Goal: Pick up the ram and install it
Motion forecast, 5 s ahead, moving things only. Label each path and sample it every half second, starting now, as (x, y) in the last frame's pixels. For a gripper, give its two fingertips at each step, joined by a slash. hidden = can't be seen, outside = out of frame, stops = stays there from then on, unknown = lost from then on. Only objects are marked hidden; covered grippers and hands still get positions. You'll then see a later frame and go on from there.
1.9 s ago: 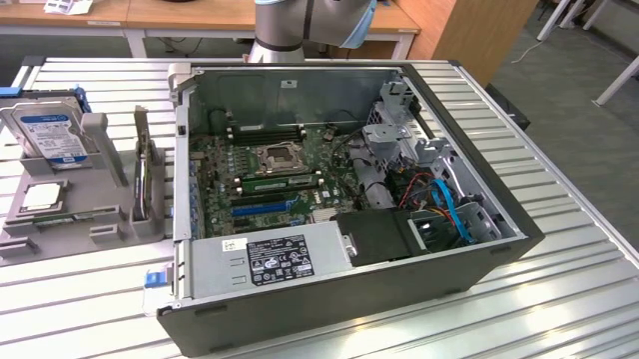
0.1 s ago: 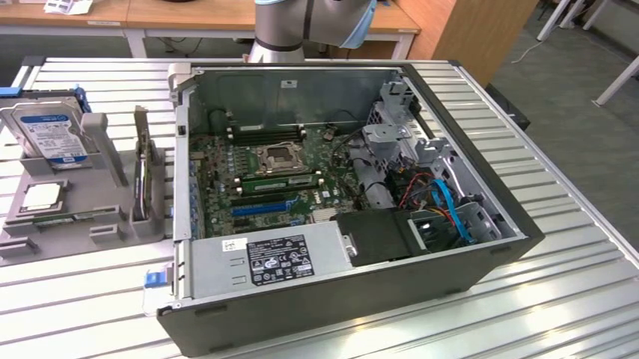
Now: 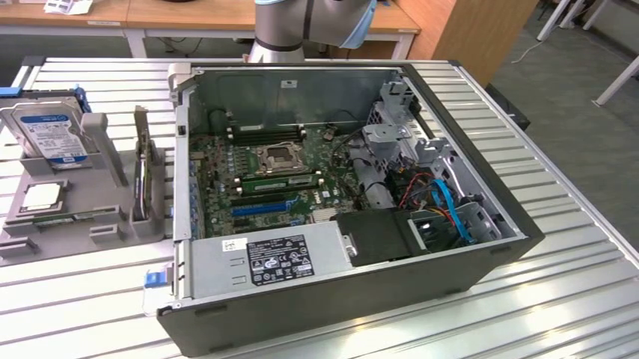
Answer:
black robot gripper: outside outside outside outside (338, 8)/(322, 1) (336, 17)/(321, 2) (335, 25)/(320, 9) (333, 33)/(319, 16) (332, 40)/(318, 23) (331, 48)/(318, 31) (330, 55)/(317, 38)

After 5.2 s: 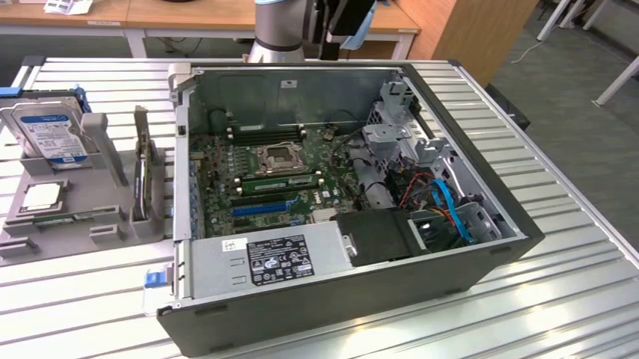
black robot gripper: (329, 58)/(316, 41) (328, 66)/(316, 49) (327, 73)/(315, 56) (326, 80)/(313, 63) (325, 87)/(313, 70) (324, 93)/(313, 77) (323, 100)/(312, 83) (322, 107)/(312, 89) (322, 113)/(312, 95) (321, 119)/(311, 102) (321, 126)/(310, 109)

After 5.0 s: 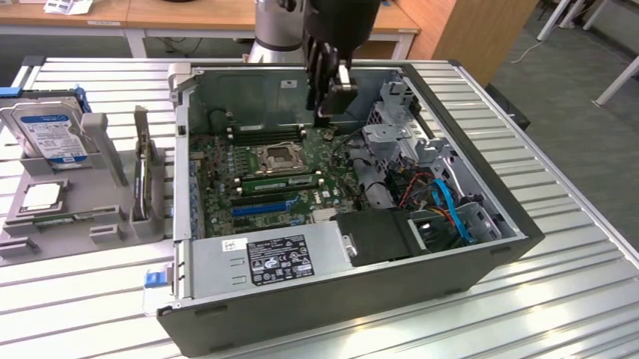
black robot gripper: (321, 126)/(310, 109) (320, 132)/(310, 114) (320, 137)/(310, 120) (320, 143)/(310, 126) (319, 145)/(310, 127) (319, 147)/(309, 129) (318, 152)/(309, 134) stops

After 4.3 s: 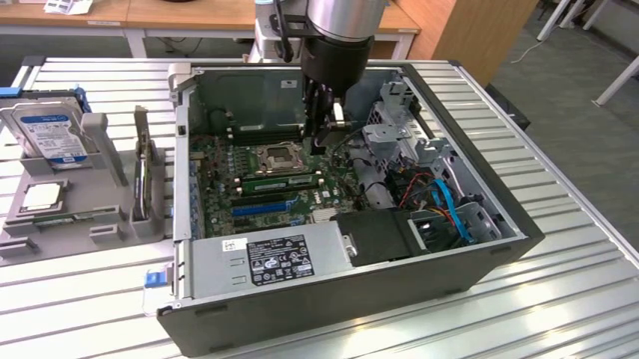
black robot gripper: (318, 154)/(309, 136) (317, 151)/(310, 137) (316, 149)/(311, 139) (316, 147)/(312, 140) (315, 146)/(313, 142) (314, 143)/(312, 140) (312, 141)/(311, 138) stops

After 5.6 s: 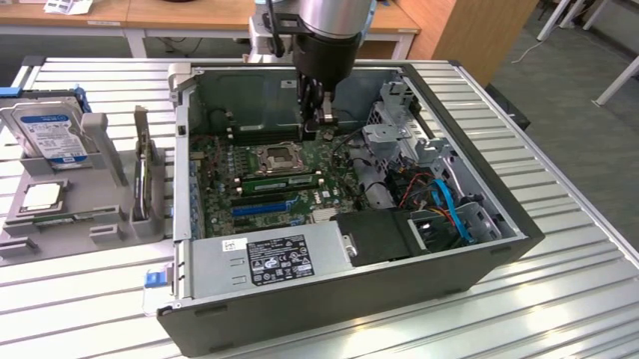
black robot gripper: (309, 139)/(308, 136) (308, 143)/(307, 140) (307, 147)/(306, 144) (306, 152)/(305, 149) (305, 157)/(304, 154) (304, 161)/(303, 158) (303, 165)/(302, 162) (303, 168)/(302, 165) (306, 168)/(305, 165) (309, 167)/(308, 164) (313, 167)/(312, 164)

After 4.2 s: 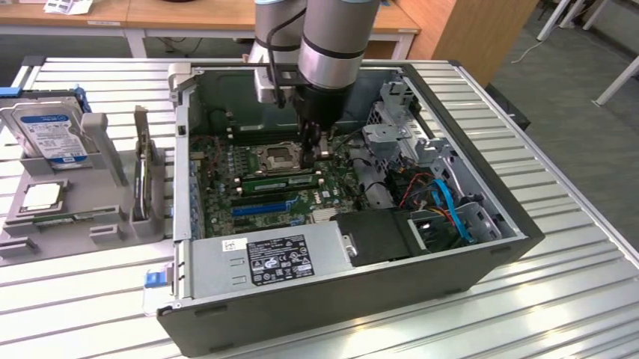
black robot gripper: (307, 168)/(306, 165) (310, 167)/(309, 164) (314, 167)/(313, 164) (318, 167)/(317, 164) (320, 168)/(319, 165) (319, 170)/(318, 167) stops

